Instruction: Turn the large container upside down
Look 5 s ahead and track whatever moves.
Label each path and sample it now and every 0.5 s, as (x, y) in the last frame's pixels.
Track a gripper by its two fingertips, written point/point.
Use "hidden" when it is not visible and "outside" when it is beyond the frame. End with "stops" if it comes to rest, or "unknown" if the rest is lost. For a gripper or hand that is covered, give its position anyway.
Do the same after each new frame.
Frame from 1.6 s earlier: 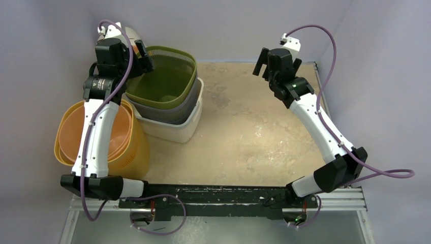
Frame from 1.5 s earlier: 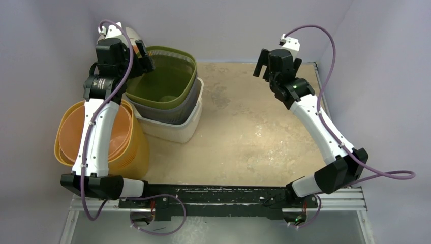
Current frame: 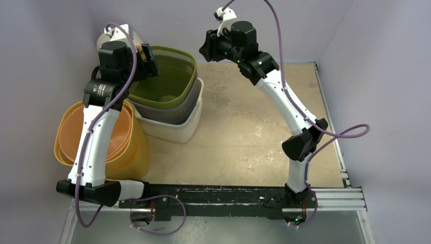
green mesh bin: (163, 84) (163, 84) (163, 84) (163, 84) (163, 84) (166, 86) (172, 82) (178, 77) (187, 76) (191, 79) (191, 79)
grey mesh bin: (165, 95) (165, 95) (165, 95) (165, 95) (165, 95) (167, 97) (175, 95) (185, 90) (190, 89) stops
cream laundry basket: (164, 107) (164, 107) (164, 107) (164, 107) (164, 107) (162, 109) (168, 108) (177, 105) stops
robot's left gripper: (137, 68)/(157, 64) (123, 67)/(145, 61) (120, 70)/(142, 64) (120, 71)/(142, 66) (117, 73)/(140, 67) (112, 76)/(135, 70) (112, 75)/(134, 68) (96, 69)/(119, 59) (86, 71)/(109, 59) (89, 71)/(112, 59) (101, 73)/(123, 64)
robot's right gripper: (200, 50)/(209, 47) (185, 61)/(193, 57) (191, 60)/(200, 56) (190, 62)/(199, 58) (189, 63)/(195, 60) (196, 61)/(197, 60) (197, 59)/(197, 58) (207, 41)/(208, 41) outside outside (211, 59)/(226, 59)

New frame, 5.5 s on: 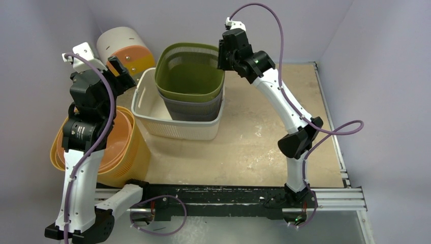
green mesh bin: (191, 79) (192, 83) (201, 67) (222, 37) (251, 34) (265, 67) (264, 80) (260, 85) stops
robot's right gripper: (218, 62)/(226, 62) (221, 63)/(222, 63) (224, 50)/(224, 50) outside (308, 1)/(308, 1) (301, 49)/(302, 49) (296, 69)/(296, 70) (291, 62)/(307, 66) (256, 43)/(270, 43) (232, 67)/(243, 64) (226, 76)/(236, 73)

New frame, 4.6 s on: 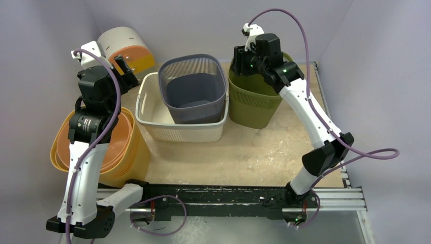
green mesh bin: (259, 86) (259, 86) (259, 87) (259, 87) (259, 87) (259, 87) (262, 88) (265, 89) (271, 76) (266, 60) (260, 67)
robot's left gripper: (109, 78)/(130, 70) (110, 80)/(131, 71) (110, 80)/(131, 72) (110, 80)/(131, 72) (110, 81)/(132, 73) (110, 83)/(132, 75) (110, 83)/(131, 75) (109, 87)/(130, 79) (110, 87)/(131, 80) (110, 85)/(131, 78) (112, 83)/(133, 76)
robot's right gripper: (231, 68)/(241, 65) (226, 76)/(236, 73) (229, 75)/(238, 72) (230, 75)/(240, 73) (234, 64)/(245, 64) (224, 63)/(235, 63) (228, 72)/(235, 72) (232, 83)/(239, 83) (249, 76)/(249, 76) (266, 46)/(267, 47) (271, 55)/(271, 56)

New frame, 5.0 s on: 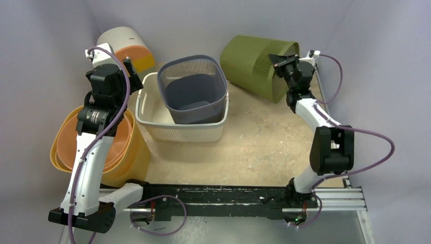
green mesh bin: (260, 67) (244, 63) (265, 63) (278, 65) (277, 73) (279, 79) (281, 81) (275, 79) (274, 78) (277, 77) (300, 70)
robot's left gripper: (112, 82)/(134, 75) (115, 80)/(137, 74) (121, 79)/(142, 74) (124, 79)/(145, 73) (127, 79)/(147, 74) (128, 80)/(148, 75) (130, 78)/(150, 74) (136, 78)/(155, 74) (138, 76)/(157, 72) (139, 78)/(157, 74) (139, 81)/(158, 77)
robot's right gripper: (270, 55)/(270, 55) (263, 60)/(263, 60) (294, 77)/(292, 79) (302, 91)/(300, 94) (303, 92)/(302, 95) (298, 109)/(297, 114) (310, 99)/(313, 105) (302, 49)/(316, 58) (237, 55)/(257, 56) (231, 71)/(251, 70) (263, 66)/(282, 67)

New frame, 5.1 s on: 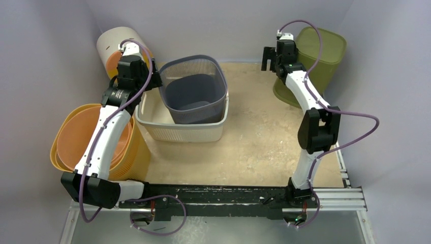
grey mesh bin: (193, 90) (193, 90) (193, 90) (193, 90) (193, 90) (193, 90) (196, 88) (206, 78) (251, 57) (257, 67) (261, 85)
robot's left gripper: (139, 81)/(158, 77) (141, 82)/(160, 78) (141, 81)/(160, 76) (124, 76)/(146, 70) (103, 84)/(127, 75) (101, 88)/(124, 78) (100, 89)/(124, 78) (98, 87)/(123, 76) (103, 85)/(126, 75) (105, 81)/(129, 71) (108, 79)/(132, 71)
robot's right gripper: (266, 65)/(285, 66) (268, 65)/(288, 64) (221, 66)/(241, 58) (181, 89)/(196, 74) (167, 109)/(177, 95) (167, 109)/(171, 101) (169, 103)/(170, 102) (197, 61)/(198, 61) (257, 44)/(258, 45) (278, 72)/(278, 73) (269, 95)/(269, 96)

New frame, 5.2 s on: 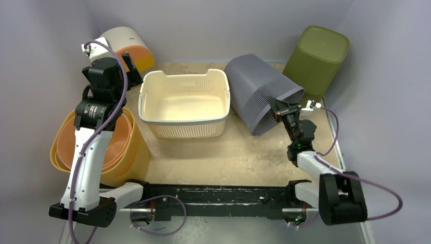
grey mesh bin: (261, 93) (251, 77) (248, 67) (260, 73) (269, 79) (268, 87) (265, 91) (264, 89) (264, 87) (261, 82) (255, 72)
robot's left gripper: (109, 79)/(133, 70) (111, 74)/(134, 66) (112, 72)/(135, 64) (114, 72)/(137, 64) (116, 75)/(139, 68) (116, 77)/(139, 70) (120, 82)/(143, 75) (127, 78)/(149, 72) (139, 76)/(159, 72) (144, 78)/(164, 74) (148, 79)/(168, 76)
robot's right gripper: (267, 97)/(267, 98) (268, 73)/(268, 74) (269, 76)/(268, 77) (285, 97)/(283, 99) (284, 113)/(281, 119) (280, 121)/(275, 130) (281, 117)/(276, 130) (285, 101)/(288, 112) (293, 91)/(308, 100) (279, 115)/(298, 120) (267, 96)/(285, 100)

